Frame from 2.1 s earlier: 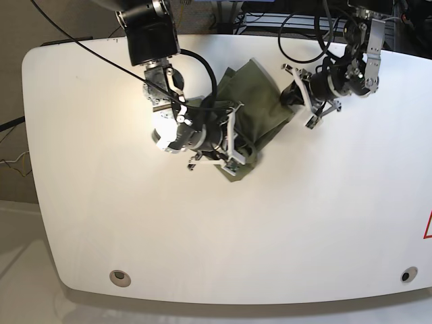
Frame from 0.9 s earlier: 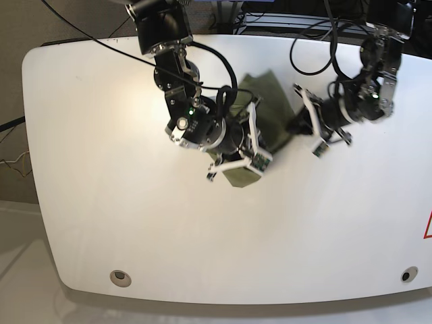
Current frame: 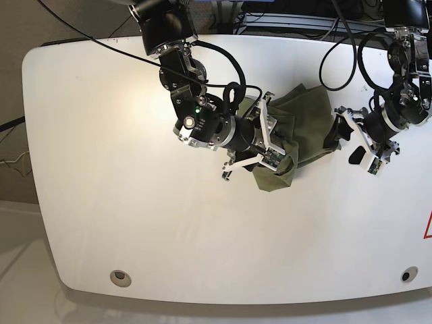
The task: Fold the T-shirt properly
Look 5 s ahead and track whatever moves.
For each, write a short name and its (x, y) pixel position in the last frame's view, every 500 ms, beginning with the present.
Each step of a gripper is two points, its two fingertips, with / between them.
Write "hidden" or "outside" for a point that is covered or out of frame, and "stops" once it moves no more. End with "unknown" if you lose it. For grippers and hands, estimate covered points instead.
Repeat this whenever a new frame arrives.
robot's left gripper: (349, 161)/(328, 150) (333, 156)/(323, 152) (305, 136)/(299, 132) (326, 144)/(320, 141) (318, 119)/(312, 116) (304, 111)/(298, 108) (308, 109)/(302, 106) (324, 128)/(318, 126) (328, 136)/(322, 133) (343, 140)/(336, 138) (344, 139)/(338, 137)
robot's right gripper: (281, 143)/(272, 158) (267, 151)/(259, 164) (269, 160)/(261, 172) (264, 185)/(264, 185) (261, 184)/(259, 186) (266, 179)/(256, 189) (261, 168)/(252, 178) (254, 175)/(240, 188) (244, 178)/(218, 203) (231, 170)/(206, 194) (230, 161)/(203, 183)

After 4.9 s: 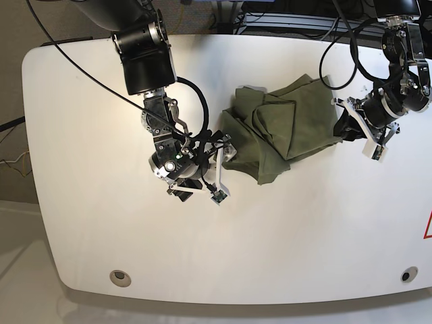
olive green T-shirt: (279, 129) (279, 129) (279, 129) (276, 129) (274, 131) (269, 133) (265, 136) (262, 140) (260, 145) (257, 150) (249, 153)
robot's left gripper: (343, 140)/(336, 137) (350, 137)/(344, 134) (340, 120)/(334, 118) (329, 126)/(322, 123) (328, 128)/(321, 126) (328, 128)/(321, 126) (328, 129)/(321, 126) (327, 134)/(320, 131) (325, 147)/(319, 145) (315, 155)/(309, 154) (306, 158)/(300, 157)
robot's right gripper: (228, 161)/(202, 183) (241, 157)/(214, 179) (242, 152)/(216, 174) (242, 144)/(215, 166) (232, 151)/(231, 152) (224, 155)/(223, 157) (203, 162)/(201, 163) (203, 177)/(202, 178) (213, 165)/(212, 166) (233, 161)/(231, 162) (251, 166)/(249, 167)

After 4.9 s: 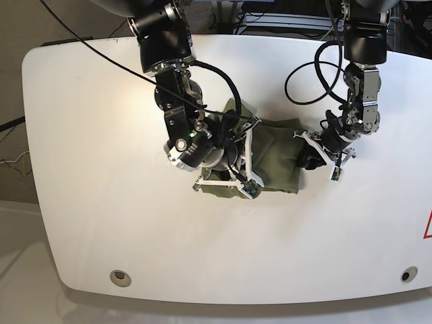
robot's left gripper: (307, 157)/(301, 156) (305, 160)/(300, 158) (299, 161)/(293, 160) (290, 162)/(285, 161) (290, 162)/(285, 161) (290, 162)/(284, 161) (290, 162)/(284, 161) (290, 162)/(284, 161) (290, 162)/(284, 161) (293, 160)/(287, 158) (311, 155)/(304, 153)
robot's right gripper: (246, 164)/(245, 165) (260, 176)/(258, 178) (273, 180)/(272, 181) (281, 175)/(281, 176) (282, 171)/(282, 172) (282, 161)/(281, 162) (284, 156)/(283, 156) (282, 153)/(281, 154) stops

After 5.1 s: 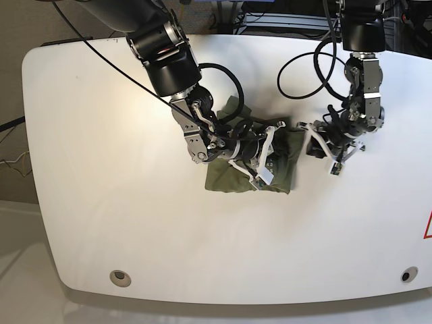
robot's left gripper: (315, 156)/(309, 153) (337, 172)/(331, 171) (354, 184)/(346, 182) (352, 183)/(345, 181) (353, 183)/(345, 181) (352, 178)/(345, 176) (316, 168)/(316, 168) (288, 161)/(288, 161) (265, 147)/(265, 147) (263, 139)/(262, 139) (266, 130)/(266, 130)
robot's right gripper: (283, 151)/(282, 152) (283, 151)/(282, 152) (287, 149)/(280, 154) (295, 149)/(277, 162) (302, 158)/(284, 172) (307, 179)/(288, 194) (261, 229)/(260, 229) (254, 216)/(254, 216) (251, 215)/(250, 215) (253, 211)/(252, 211) (225, 214)/(225, 214)

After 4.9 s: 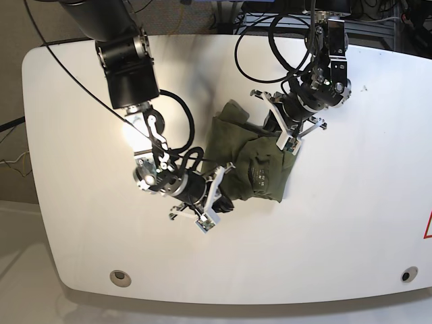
olive green T-shirt: (248, 157) (248, 157) (248, 157) (248, 157) (245, 157) (248, 161) (246, 165) (251, 164) (260, 163) (264, 162) (265, 161)
robot's left gripper: (267, 130)/(266, 130) (266, 130)/(265, 130) (274, 129)/(274, 129) (275, 124)/(275, 124) (271, 135)/(271, 135) (280, 149)/(280, 149) (295, 165)/(294, 164) (298, 172)/(298, 172) (296, 173)/(296, 173) (301, 173)/(301, 173) (306, 160)/(305, 160)
robot's right gripper: (230, 209)/(230, 210) (213, 218)/(212, 219) (211, 210)/(211, 210) (205, 204)/(205, 205) (202, 196)/(202, 197) (197, 185)/(197, 185) (189, 172)/(189, 172) (192, 151)/(192, 151) (214, 140)/(214, 140) (228, 137)/(228, 137) (209, 126)/(209, 126)

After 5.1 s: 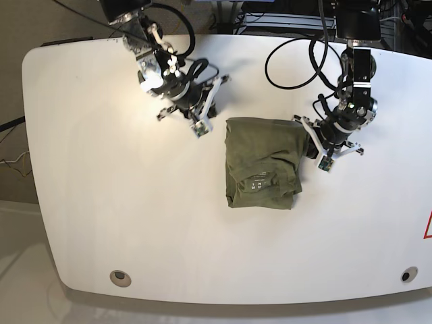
olive green T-shirt: (265, 161) (265, 161) (265, 164) (265, 168) (265, 172) (265, 180) (265, 188) stops
robot's left gripper: (309, 159)/(308, 159) (334, 150)/(334, 150) (331, 129)/(331, 128) (331, 127)/(330, 127) (338, 127)/(338, 126) (339, 126)/(338, 126) (339, 126)/(339, 126) (350, 134)/(350, 134) (375, 118)/(375, 118) (397, 83)/(397, 83) (391, 45)/(390, 45)
robot's right gripper: (212, 118)/(212, 119) (234, 101)/(234, 102) (250, 116)/(249, 117) (267, 120)/(266, 121) (269, 134)/(269, 135) (269, 150)/(268, 150) (269, 146)/(268, 147) (255, 148)/(254, 148) (174, 140)/(173, 140) (102, 104)/(102, 104) (61, 63)/(60, 63)

